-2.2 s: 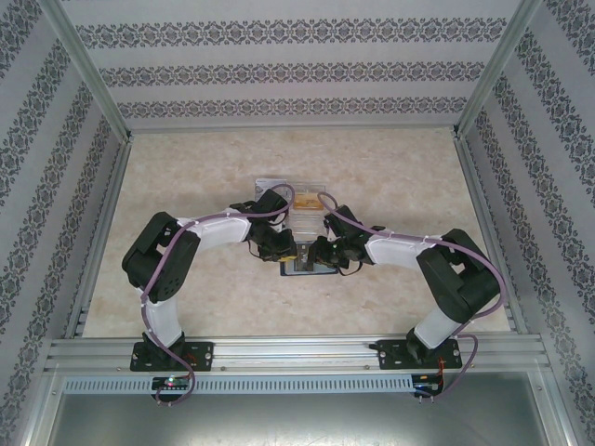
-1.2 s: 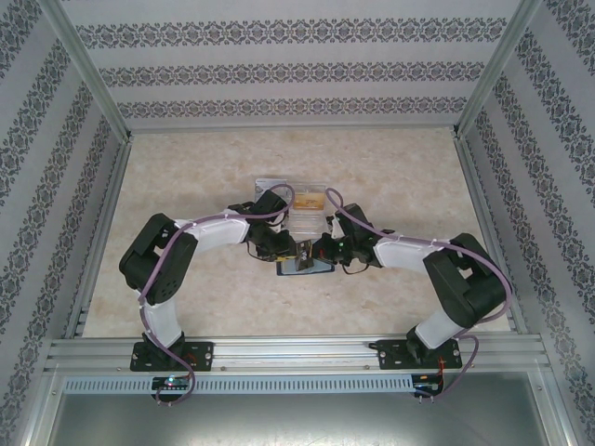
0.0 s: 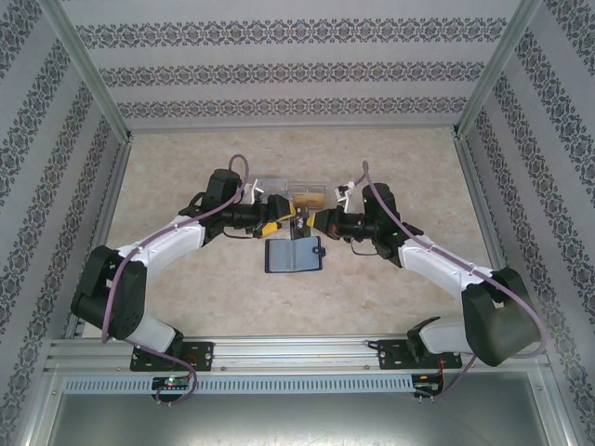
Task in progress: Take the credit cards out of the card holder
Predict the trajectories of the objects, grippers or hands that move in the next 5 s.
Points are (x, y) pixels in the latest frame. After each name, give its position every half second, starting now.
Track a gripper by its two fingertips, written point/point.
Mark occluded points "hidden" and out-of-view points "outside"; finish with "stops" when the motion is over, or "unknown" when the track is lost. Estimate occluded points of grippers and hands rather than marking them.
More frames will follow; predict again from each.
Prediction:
black VIP card: (299, 224) (297, 203) (295, 195) (287, 194) (270, 193) (261, 197) (268, 207) (271, 210) stops
robot's left gripper: (283, 224)/(295, 212) (298, 202)/(299, 200) (298, 194)/(298, 194) (258, 204)/(266, 190) (199, 233)/(215, 209) (193, 241)/(213, 219) (194, 243)/(214, 221) (196, 244)/(216, 222) (198, 244)/(217, 222) (202, 246)/(221, 224) (217, 253)/(238, 234)
robot's right gripper: (308, 223)/(308, 223) (306, 206)/(307, 207) (301, 199)/(302, 202) (289, 196)/(289, 196) (273, 196)/(273, 196) (264, 202)/(264, 202) (271, 208)/(271, 208) (275, 209)/(275, 209) (273, 211)/(274, 203) (285, 208)/(297, 196) (281, 256)/(300, 252)

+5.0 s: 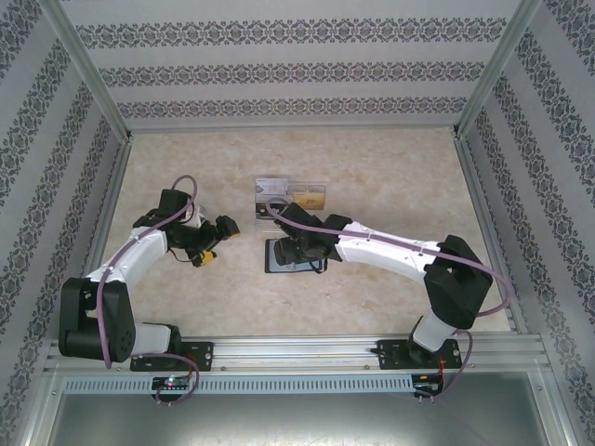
robot's left gripper: (217, 253)/(238, 234) (233, 251)/(253, 236) (257, 256)/(271, 247) (271, 259)/(280, 254) (272, 260)/(282, 254) (274, 259)/(280, 256) (281, 258)/(289, 253) (296, 253)/(308, 246) (298, 253)/(307, 248) (269, 249)/(277, 243) (272, 257)/(279, 252)
robot's right gripper: (281, 256)/(299, 252) (286, 260)/(300, 260) (290, 263)/(298, 263) (289, 263)/(298, 263) (289, 263)/(298, 262) (290, 263)/(297, 262) (293, 261)/(300, 260) (311, 251)/(323, 251) (311, 249)/(321, 249) (284, 256)/(295, 255) (289, 262)/(295, 262)

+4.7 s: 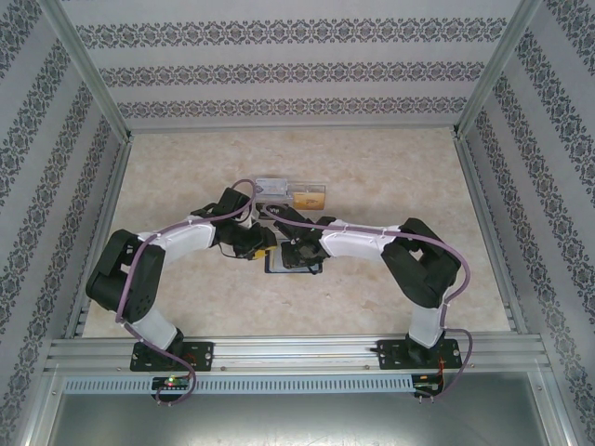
robot's left gripper: (269, 252)/(277, 246) (273, 260)/(280, 255) (273, 260)/(281, 255) (275, 259)/(283, 256) (276, 256)/(283, 254) (283, 254)/(292, 251) (276, 256)/(287, 253) (272, 261)/(281, 258) (272, 260)/(281, 257) (274, 263)/(283, 260) (278, 262)/(284, 259)

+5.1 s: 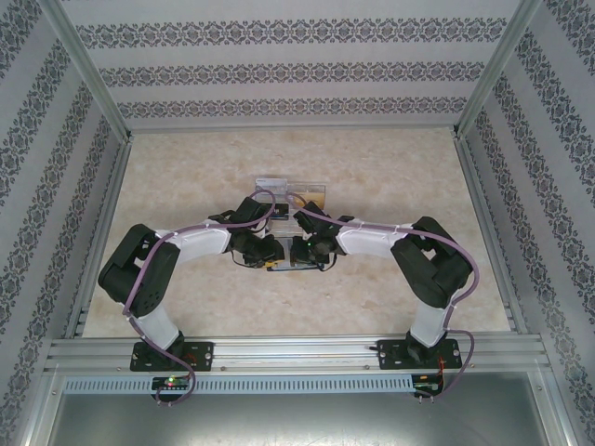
robot's left gripper: (278, 261)/(284, 259) (275, 260)/(275, 260) (285, 252)/(296, 249) (293, 246)/(305, 240) (282, 250)/(289, 245) (284, 251)/(291, 247) (285, 253)/(292, 249) (287, 251)/(294, 247) (291, 253)/(295, 250) (291, 252)/(292, 252) (281, 250)/(281, 250)
robot's right gripper: (293, 261)/(297, 261) (297, 253)/(304, 254) (307, 247)/(314, 248) (313, 245)/(321, 246) (305, 252)/(310, 252) (306, 255)/(311, 256) stops

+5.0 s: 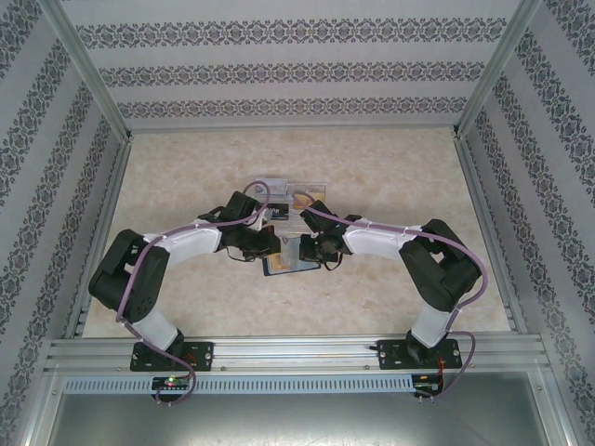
white patterned card: (288, 252) (266, 233) (276, 207) (276, 198) (285, 209) (273, 184) (262, 175) (266, 179) (269, 183) (271, 186) (271, 187)
robot's left gripper: (281, 250)/(282, 250) (260, 232)/(260, 232) (271, 208)/(271, 208) (270, 199)/(270, 199) (234, 224)/(252, 208) (192, 235)/(220, 218) (189, 237)/(218, 222) (191, 239)/(220, 225) (194, 240)/(223, 226) (196, 242)/(225, 227) (200, 244)/(227, 229)
robot's right gripper: (303, 258)/(307, 258) (299, 238)/(315, 240) (285, 208)/(295, 218) (283, 204)/(286, 208) (292, 216)/(292, 216) (283, 187)/(284, 187) (268, 177)/(268, 176) (275, 180)/(275, 179) (278, 186)/(278, 186) (279, 188)/(280, 182) (282, 178)/(291, 164)

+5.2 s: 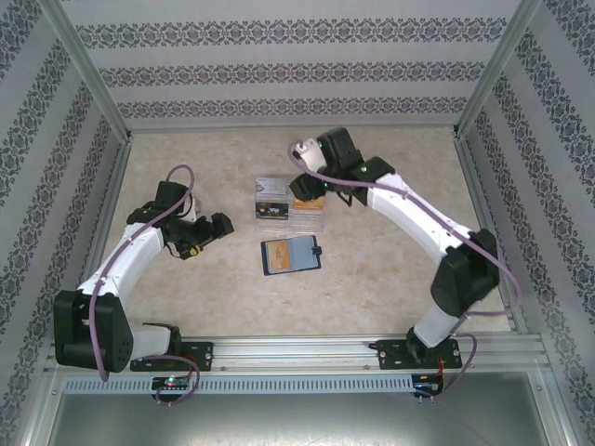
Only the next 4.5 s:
robot's left gripper: (204, 247)/(230, 231) (213, 253)/(239, 237) (226, 253)/(249, 239) (260, 258)/(272, 251) (277, 258)/(283, 255) (275, 259)/(280, 256) stops
robot's right gripper: (293, 189)/(307, 178) (294, 248)/(309, 246) (278, 249)/(290, 250) (291, 256)/(300, 259) (295, 249)/(300, 250) (294, 256)/(298, 257) (293, 258)/(297, 259) (292, 258)/(296, 259) (298, 258)/(298, 258) (293, 256)/(297, 257)

